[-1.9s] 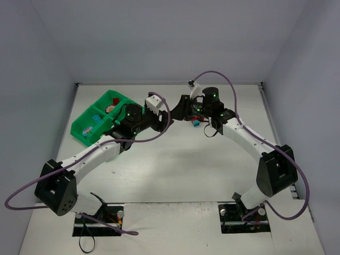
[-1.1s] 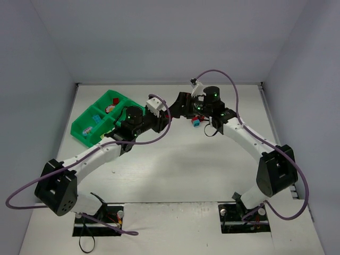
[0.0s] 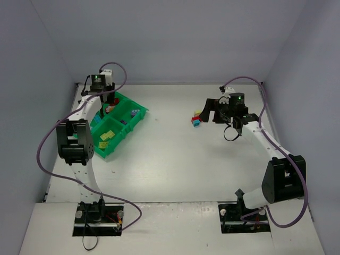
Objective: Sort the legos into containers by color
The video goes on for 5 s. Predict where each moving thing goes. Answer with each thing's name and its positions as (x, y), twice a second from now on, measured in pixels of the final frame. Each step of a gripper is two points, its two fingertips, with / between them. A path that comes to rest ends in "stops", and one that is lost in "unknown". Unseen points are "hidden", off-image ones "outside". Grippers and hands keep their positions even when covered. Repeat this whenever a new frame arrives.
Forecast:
lime green lego brick: (198, 113) (198, 113) hidden hidden hidden hidden hidden (174, 110) (171, 113) stops
purple and orange lego: (199, 115) (199, 115) hidden hidden hidden hidden hidden (177, 113) (175, 115) stops
long red lego brick: (198, 119) (198, 119) (198, 119) (198, 119) (198, 119) (197, 120) (194, 125) (182, 117) (178, 117) stops
small cyan lego brick: (196, 123) (196, 123) (196, 123) (196, 123) (197, 123) (195, 123) (194, 130) hidden hidden hidden hidden
robot's left gripper: (108, 98)/(113, 99) (104, 99)/(112, 99) (118, 98)/(130, 97) (123, 119)/(136, 118) (125, 121)/(137, 120) (125, 123)/(138, 123) (131, 123)/(142, 122) (151, 113)/(159, 111) (166, 115)/(173, 112) (169, 114)/(172, 112) (170, 114)/(175, 112)
robot's right gripper: (200, 117)/(214, 117) (200, 119)/(213, 119) (190, 125)/(204, 123) (189, 123)/(203, 121) (188, 120)/(202, 118) (190, 120)/(199, 118) (188, 128)/(197, 123) (174, 122)/(180, 113) (171, 125)/(176, 115) stops

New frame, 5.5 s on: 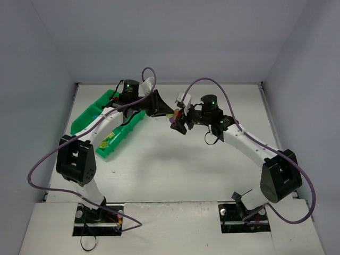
lime green lego brick: (169, 114) (164, 118) (135, 113) (111, 130) (108, 141) stops
purple and orange lego: (174, 116) (173, 121) (176, 124) (176, 124) (175, 125) (174, 124) (173, 123) (173, 123) (163, 119) (135, 113) (118, 110)
long red lego brick: (177, 118) (176, 123) (179, 126) (179, 126) (178, 126) (177, 126) (176, 125) (176, 125) (178, 130) stops
robot's left gripper: (172, 114)/(173, 113) (167, 117)/(169, 116) (135, 109)/(137, 108) (110, 129)/(115, 127) (119, 124)/(130, 120) (165, 119)/(173, 118) (170, 123)/(177, 122) (173, 123)/(175, 123) (166, 122)/(168, 121) (136, 113)/(138, 112) (117, 109)/(120, 107)
robot's right gripper: (170, 126)/(175, 117) (170, 131)/(174, 121) (173, 134)/(177, 124) (173, 134)/(177, 124) (173, 135)/(177, 125) (170, 132)/(174, 122) (170, 133)/(173, 123) (170, 133)/(173, 123) (171, 137)/(175, 127) (173, 140)/(177, 130) (174, 139)/(178, 129)

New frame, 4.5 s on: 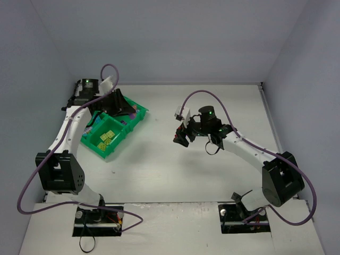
purple and orange lego: (133, 113) (117, 109) (125, 112) (128, 116) (127, 117) hidden hidden hidden hidden hidden hidden
long red lego brick: (178, 132) (178, 131) (180, 132) (179, 130) (177, 127) (171, 123) (169, 121) stops
robot's left gripper: (133, 112)/(135, 111) (116, 109)/(120, 107) (126, 110)/(129, 109) (122, 111)/(133, 109) (151, 107)/(160, 106) (167, 121)/(174, 121) (172, 126)/(177, 126) (174, 125)/(177, 125) stops
robot's right gripper: (173, 140)/(177, 130) (174, 139)/(178, 129) (174, 139)/(179, 130) (174, 138)/(179, 129) (171, 134)/(176, 125) (165, 130)/(169, 120) (164, 128)/(168, 118) (164, 129)/(168, 118) (165, 134)/(172, 119) (170, 134)/(175, 124) (169, 132)/(174, 122)

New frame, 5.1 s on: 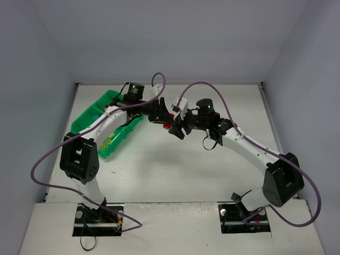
long red lego brick: (169, 121) (170, 120) (171, 120) (171, 121) (171, 122) (170, 124) (151, 115) (115, 103) (108, 107) hidden hidden
small cyan lego brick: (172, 128) (174, 125) (175, 125) (175, 125) (175, 125) (174, 127) (177, 128) (179, 129) (179, 129) (176, 127) (173, 125)
robot's left gripper: (173, 124)/(175, 123) (175, 122)/(177, 122) (174, 123)/(178, 121) (174, 119)/(177, 118) (174, 118)/(177, 116) (174, 121)/(176, 120) (159, 112)/(161, 111) (111, 95)/(114, 94) (101, 99)/(111, 97) (127, 98)/(137, 96) (166, 121)/(172, 120)
robot's right gripper: (169, 131)/(174, 121) (170, 128)/(172, 123) (171, 127)/(173, 123) (172, 129)/(173, 125) (171, 130)/(173, 125) (172, 131)/(173, 126) (177, 132)/(179, 128) (178, 132)/(180, 128) (177, 132)/(179, 128) (174, 127)/(176, 123) (171, 128)/(172, 124)

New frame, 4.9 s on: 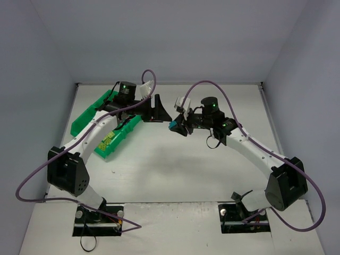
small cyan lego brick: (173, 125) (172, 126) (163, 124) (125, 114) (99, 117) (83, 129) (83, 129) hidden (83, 129) stops
robot's left gripper: (165, 121)/(171, 120) (171, 124)/(177, 123) (175, 126)/(177, 125) (142, 112)/(145, 112) (84, 113)/(88, 111) (79, 120)/(89, 115) (92, 98)/(105, 95) (67, 117)/(87, 111) (65, 142)/(85, 135) (66, 153)/(85, 145) (66, 156)/(84, 147)
robot's right gripper: (171, 128)/(172, 124) (169, 130)/(171, 125) (170, 130)/(172, 125) (171, 132)/(178, 119) (173, 134)/(182, 123) (179, 131)/(191, 120) (201, 99)/(218, 100) (217, 96)/(236, 98) (227, 115)/(248, 116) (228, 123)/(249, 122) (227, 123)/(249, 123)

